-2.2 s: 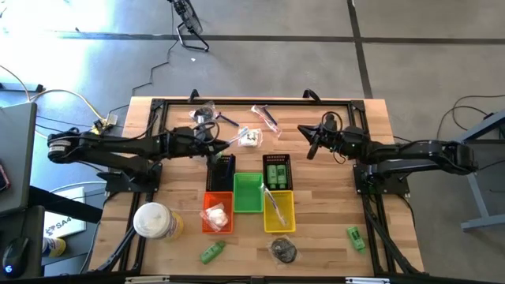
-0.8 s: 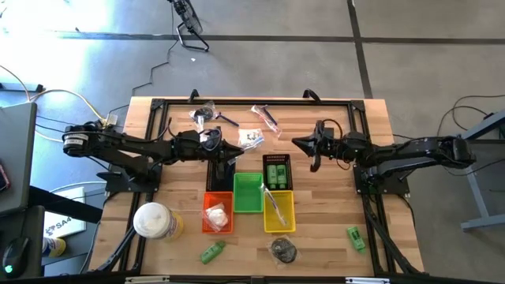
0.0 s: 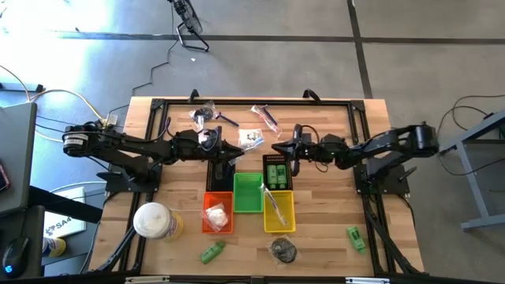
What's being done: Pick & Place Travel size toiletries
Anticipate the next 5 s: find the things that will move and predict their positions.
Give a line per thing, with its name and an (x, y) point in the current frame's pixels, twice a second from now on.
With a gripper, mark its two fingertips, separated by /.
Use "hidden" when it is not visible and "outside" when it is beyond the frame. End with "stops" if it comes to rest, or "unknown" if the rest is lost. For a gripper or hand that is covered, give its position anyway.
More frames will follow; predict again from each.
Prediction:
wrapped light blue toothbrush: (246, 151) (246, 151) (246, 151) (246, 151) (246, 151) (246, 151) (247, 151) (256, 150) (270, 148) (282, 186) (281, 203)
robot's right gripper: (271, 147)/(271, 147) (258, 150)/(258, 149) (256, 155)/(257, 144) (251, 151)/(252, 140) (252, 148)/(252, 145) (252, 147)/(252, 146) (252, 147)/(252, 146) (253, 146)/(253, 145) (271, 149)/(271, 148) (285, 184)/(285, 183) (280, 200)/(280, 199)

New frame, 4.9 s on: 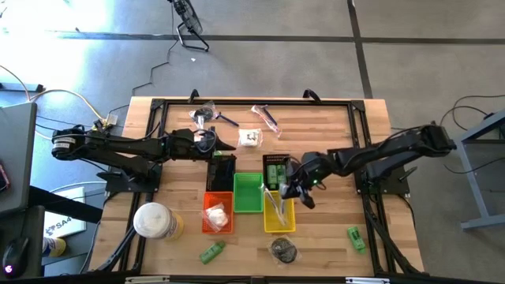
robot's left gripper: (236, 150)/(237, 158) (236, 151)/(236, 159) (236, 151)/(236, 160) (236, 151)/(236, 160) (236, 151)/(236, 159) (234, 142)/(236, 150) (233, 141)/(236, 149) (227, 126)/(232, 133) (217, 116)/(223, 123) (215, 113)/(221, 118) (211, 115)/(218, 118)
robot's right gripper: (282, 198)/(282, 197) (276, 199)/(276, 196) (284, 196)/(284, 189) (282, 164)/(283, 158) (282, 151)/(283, 148) (293, 141)/(293, 140) (304, 138)/(304, 138) (309, 130)/(309, 130) stops

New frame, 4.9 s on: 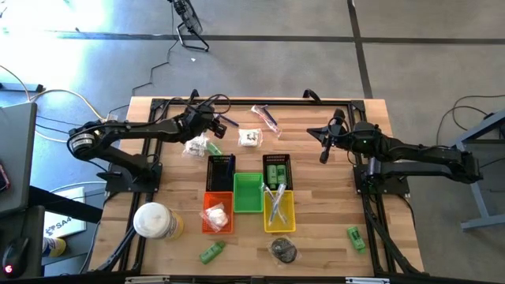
wrapped white toothbrush: (202, 133) (202, 133) (202, 133) (202, 133) (202, 132) (202, 131) (202, 131) (218, 122) (234, 114) (238, 120) (243, 127)
robot's left gripper: (212, 113)/(219, 117) (201, 127)/(208, 129) (200, 130)/(207, 131) (202, 131)/(209, 132) (202, 132)/(209, 133) (205, 132)/(206, 133) (210, 131)/(211, 131) (213, 121)/(215, 121) (233, 115)/(233, 116) (242, 122)/(242, 123) (244, 126)/(244, 127)
robot's right gripper: (307, 130)/(307, 130) (305, 131)/(305, 131) (304, 131)/(304, 131) (304, 131)/(304, 131) (304, 131)/(304, 131) (304, 131)/(304, 131) (304, 131)/(304, 131) (304, 131)/(304, 131) (304, 131)/(304, 131) (299, 136)/(299, 136) (283, 132)/(283, 132)

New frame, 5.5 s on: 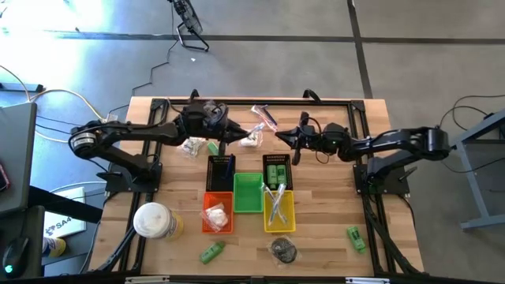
robot's right gripper: (275, 134)/(275, 134) (275, 136)/(275, 136) (274, 140)/(275, 132) (274, 144)/(274, 135) (270, 143)/(271, 133) (254, 143)/(254, 133) (254, 140)/(254, 136) stops

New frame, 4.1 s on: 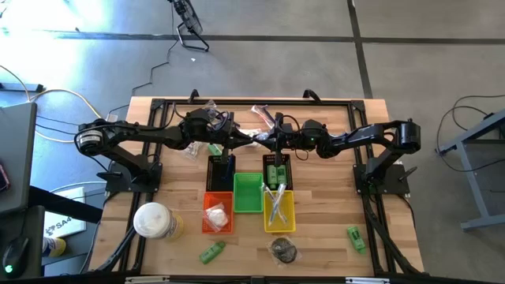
wrapped white toothbrush: (252, 138) (252, 138) (255, 140) (269, 154) (284, 168) (281, 188) (278, 200) (275, 209) stops
robot's left gripper: (253, 139)/(253, 140) (253, 139)/(253, 141) (252, 134)/(252, 142) (246, 135)/(246, 143) (245, 136)/(245, 144) (245, 137)/(245, 144) (243, 140)/(243, 148) stops
robot's right gripper: (254, 139)/(254, 138) (254, 139)/(254, 138) (254, 139)/(254, 138) (262, 138)/(262, 138) (282, 160)/(282, 160) (284, 186)/(284, 186) (282, 198)/(282, 198) (272, 213)/(272, 212) (276, 212)/(276, 211) (282, 210)/(282, 205) (293, 187)/(292, 183)

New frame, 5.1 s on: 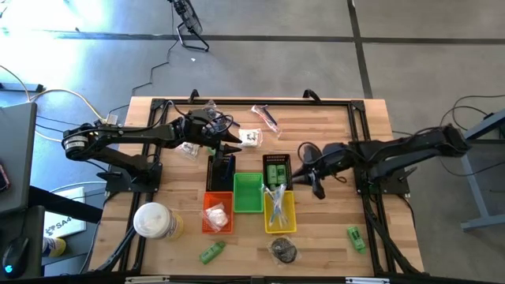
robot's left gripper: (242, 142)/(242, 149) (242, 142)/(242, 149) (241, 134)/(242, 141) (230, 114)/(234, 120) (220, 108)/(226, 111) (222, 107)/(228, 111) (225, 111)/(231, 113) (217, 110)/(223, 112) stops
robot's right gripper: (292, 181)/(292, 177) (290, 156)/(290, 153) (291, 144)/(292, 140) (294, 133)/(295, 129) stops

